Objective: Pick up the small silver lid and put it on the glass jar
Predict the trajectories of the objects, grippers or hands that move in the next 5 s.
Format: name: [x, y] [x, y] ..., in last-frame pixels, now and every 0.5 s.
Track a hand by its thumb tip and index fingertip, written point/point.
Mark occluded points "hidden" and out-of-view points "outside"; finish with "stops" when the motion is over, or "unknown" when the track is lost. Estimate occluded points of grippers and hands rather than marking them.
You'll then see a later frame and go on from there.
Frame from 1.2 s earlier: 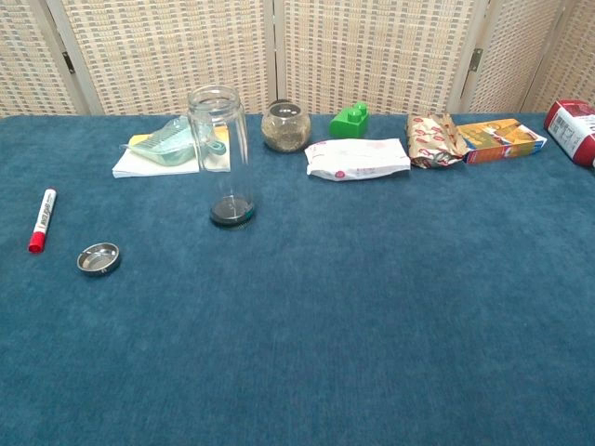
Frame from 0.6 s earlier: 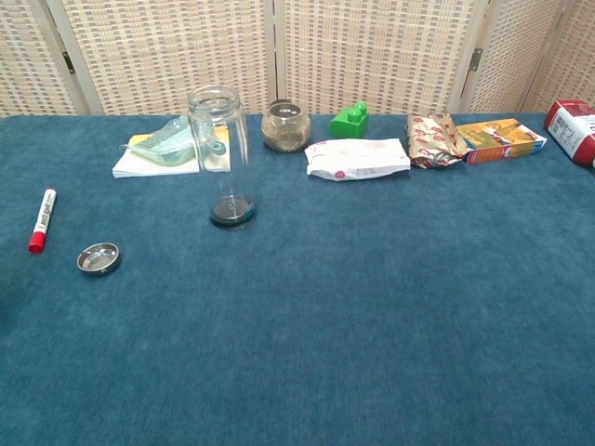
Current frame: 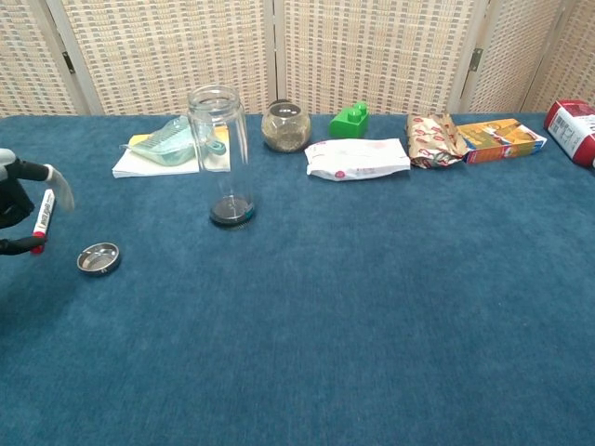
small silver lid: [99, 259] [99, 259] [99, 259] [99, 259] [99, 259] [99, 250] [99, 195] [121, 98] [169, 54] [192, 72] [199, 85]
left robot hand: [46, 240]/[72, 209] [95, 258]/[105, 242] [99, 260]/[99, 250] [95, 256]/[92, 253] [98, 256]/[96, 253] [101, 244]/[98, 241] [98, 183]/[95, 180] [118, 81]/[115, 77] [168, 36]/[165, 33] [194, 57]/[191, 53] [202, 72]/[198, 69]

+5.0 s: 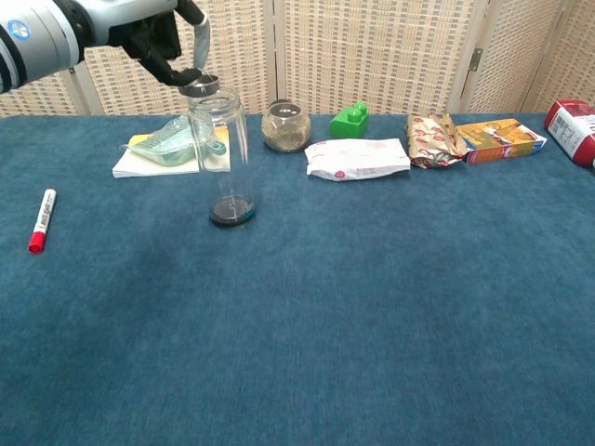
small silver lid: [199, 85] [207, 89] [212, 98] [214, 110] stops
left robot hand: [202, 72]/[198, 69] [209, 73]/[206, 70] [212, 79]/[210, 73] [209, 89]/[210, 80] [199, 102]/[203, 94] [198, 111]/[211, 99] [200, 118]/[216, 103] [203, 118]/[219, 103] [202, 108]/[218, 94] [204, 115]/[220, 100] [182, 102]/[201, 79]

